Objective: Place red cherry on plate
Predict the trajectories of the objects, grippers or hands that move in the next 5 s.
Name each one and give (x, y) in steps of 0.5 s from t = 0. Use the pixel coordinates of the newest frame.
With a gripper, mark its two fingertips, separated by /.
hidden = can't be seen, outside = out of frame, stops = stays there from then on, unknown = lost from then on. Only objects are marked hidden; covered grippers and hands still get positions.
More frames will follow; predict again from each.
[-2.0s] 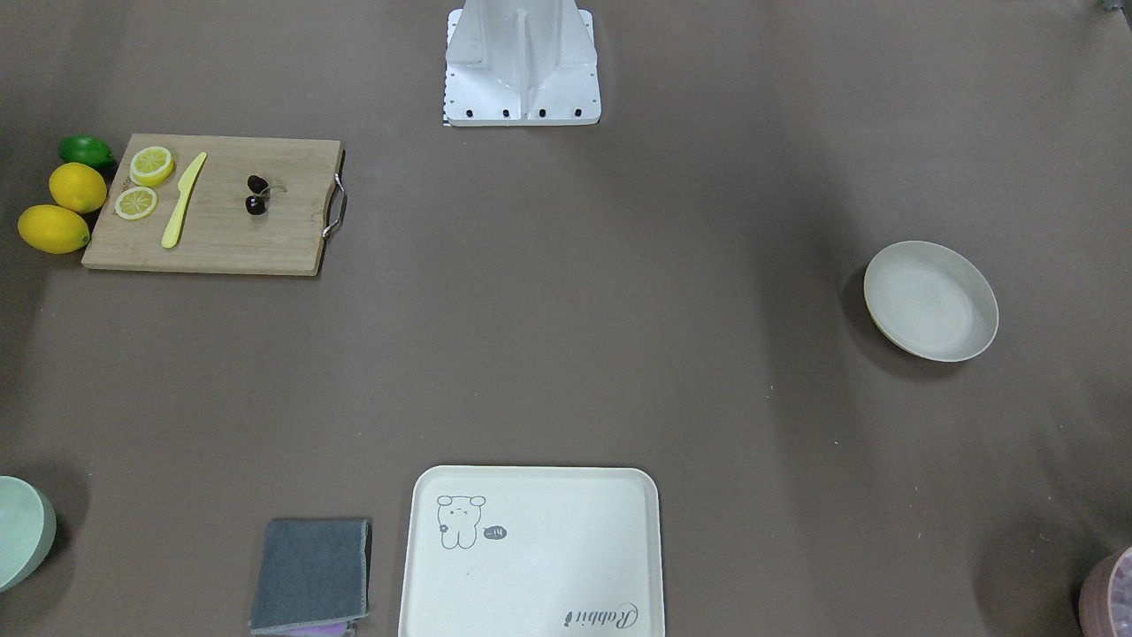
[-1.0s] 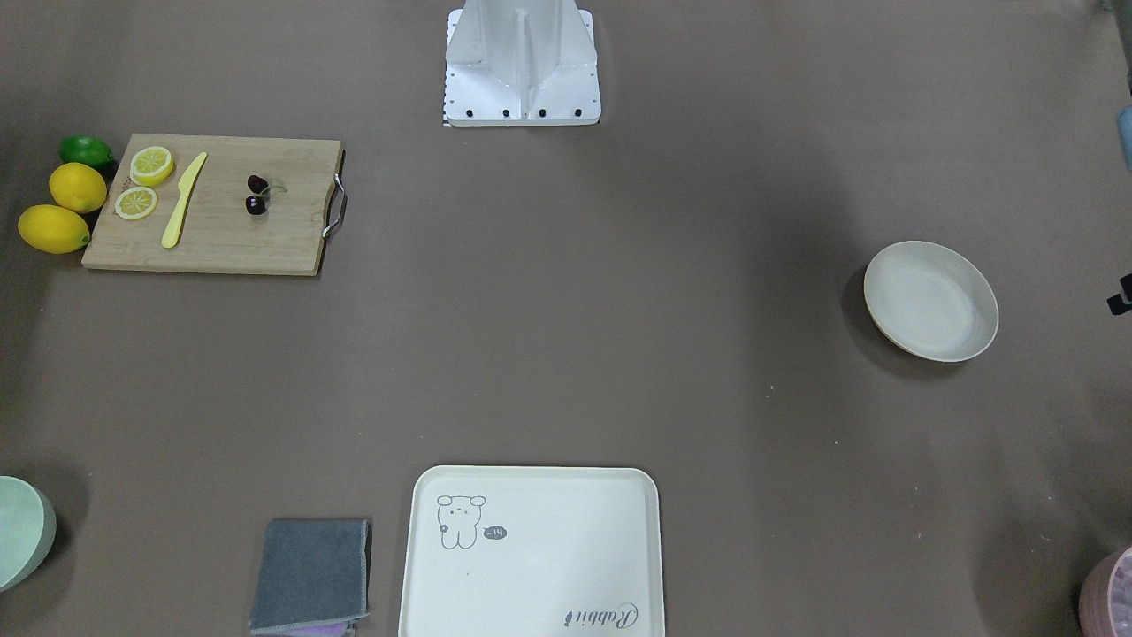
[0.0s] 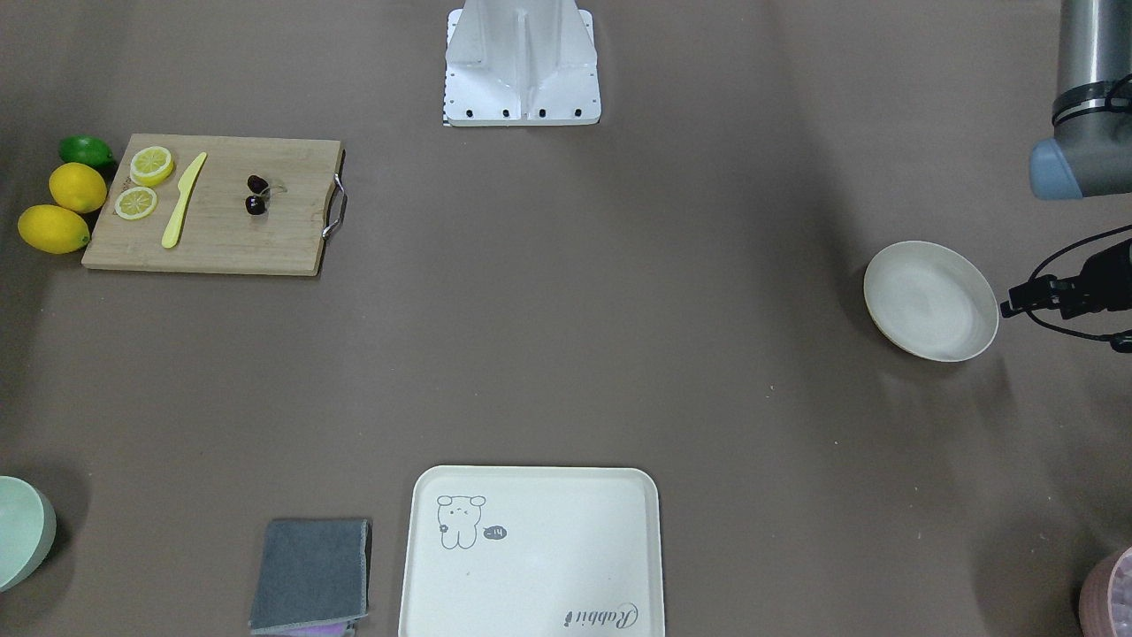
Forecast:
round cream plate: (930, 301) (930, 301) (930, 301) (930, 301) (919, 303) (905, 305) (844, 309) (751, 314) (669, 314) (606, 308) (544, 301)
robot's left gripper: (1062, 314)/(1006, 311) (1047, 307)/(993, 304) (1036, 300)/(986, 297) (1014, 301)/(975, 300) (997, 302)/(980, 302) (970, 297)/(967, 297) (966, 305)/(963, 305) (885, 308)/(883, 308) (710, 283)/(708, 283) (610, 271)/(607, 271) (577, 270)/(573, 271)

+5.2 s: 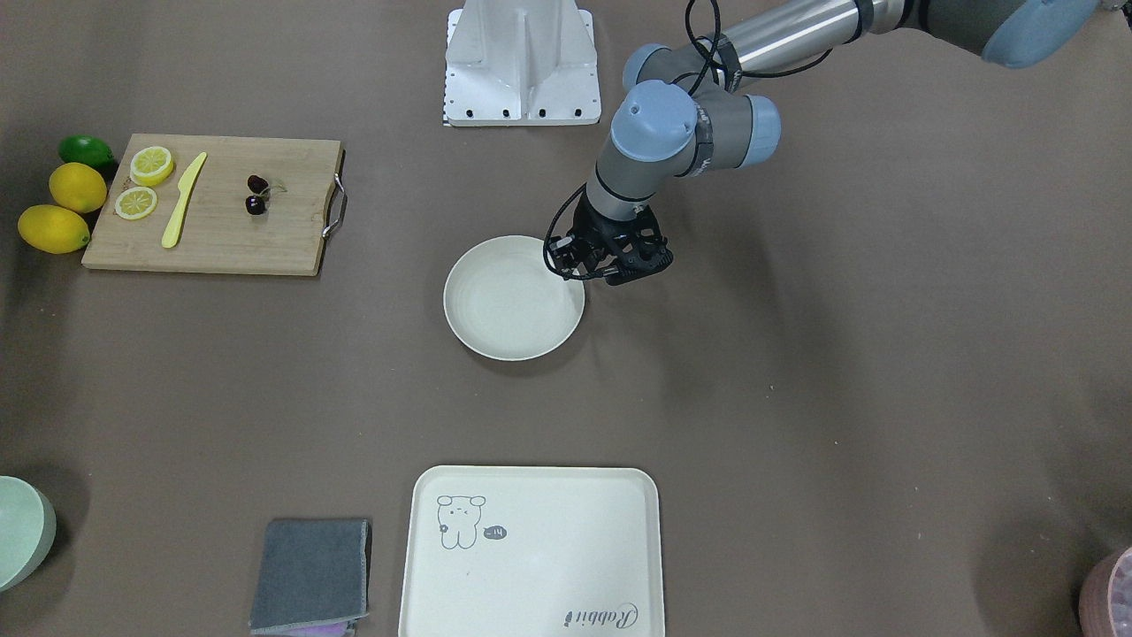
robot's left gripper: (587, 271)/(568, 276) (668, 281)/(616, 297) (841, 316)/(784, 325) (1020, 330)/(955, 327) (1113, 322)/(1046, 312) (1124, 318)/(1057, 308) (1122, 317)/(1056, 308) stops
robot's right gripper: outside outside outside outside outside outside (109, 243)/(39, 238) (244, 202)/(181, 192) (293, 188)/(231, 178) (278, 193)/(217, 189) (280, 200)/(220, 199)

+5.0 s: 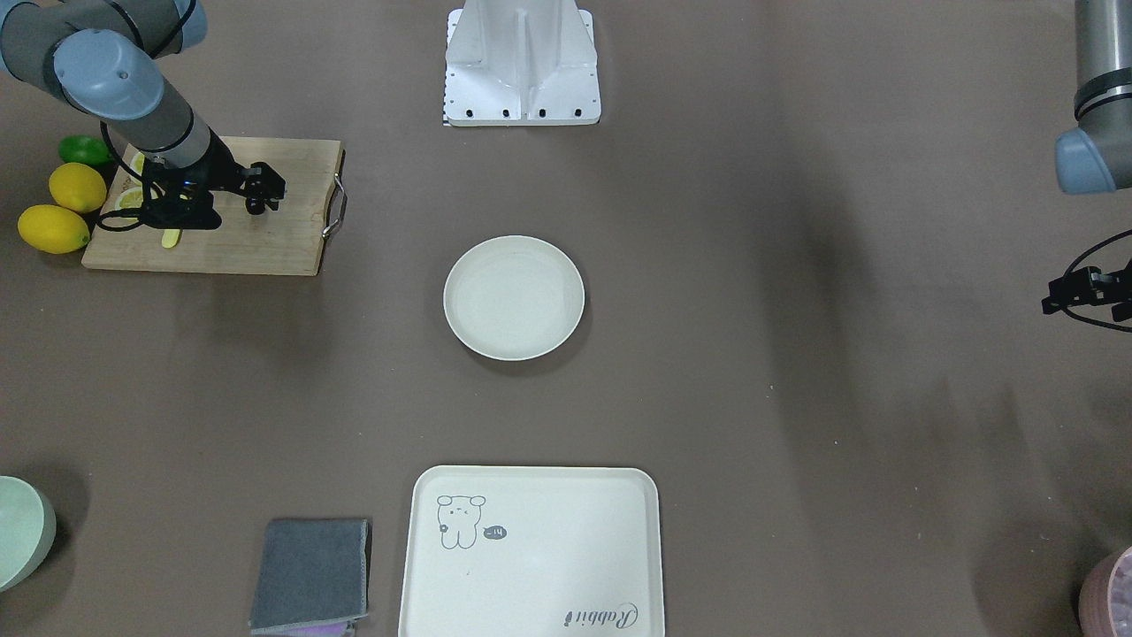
pair of dark red cherries: (258, 195) (258, 195) (258, 195) (258, 195) (272, 198) (316, 207) (384, 243) (468, 296) (495, 310) (511, 318) (511, 318)
robot's right gripper: (279, 200)/(220, 198) (281, 200)/(222, 199) (279, 202)/(230, 201) (267, 205)/(250, 205) (282, 208)/(268, 208) (318, 219)/(304, 218) (396, 248)/(381, 245) (460, 306)/(446, 301) (511, 318)/(481, 305) (467, 311)/(407, 289) (298, 307)/(227, 297)

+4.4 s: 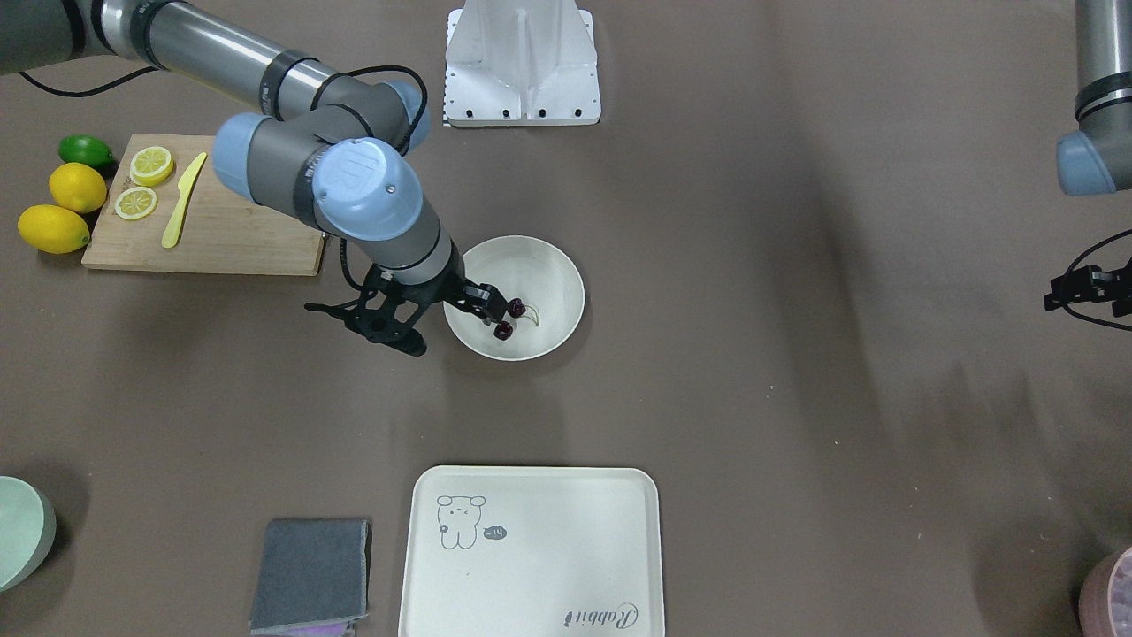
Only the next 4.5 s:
robot's left gripper: (1115, 310)/(1051, 304) (1115, 312)/(1051, 306) (1115, 314)/(1050, 307) (1116, 317)/(1051, 310) (1120, 318)/(1055, 311) (1123, 317)/(1058, 310) outside/(1083, 313) outside/(1108, 315) outside/(1116, 316) outside/(1128, 315)
robot's right gripper: (490, 315)/(433, 292) (337, 306)/(268, 293) (146, 311)/(68, 310) outside outside outside outside outside outside outside

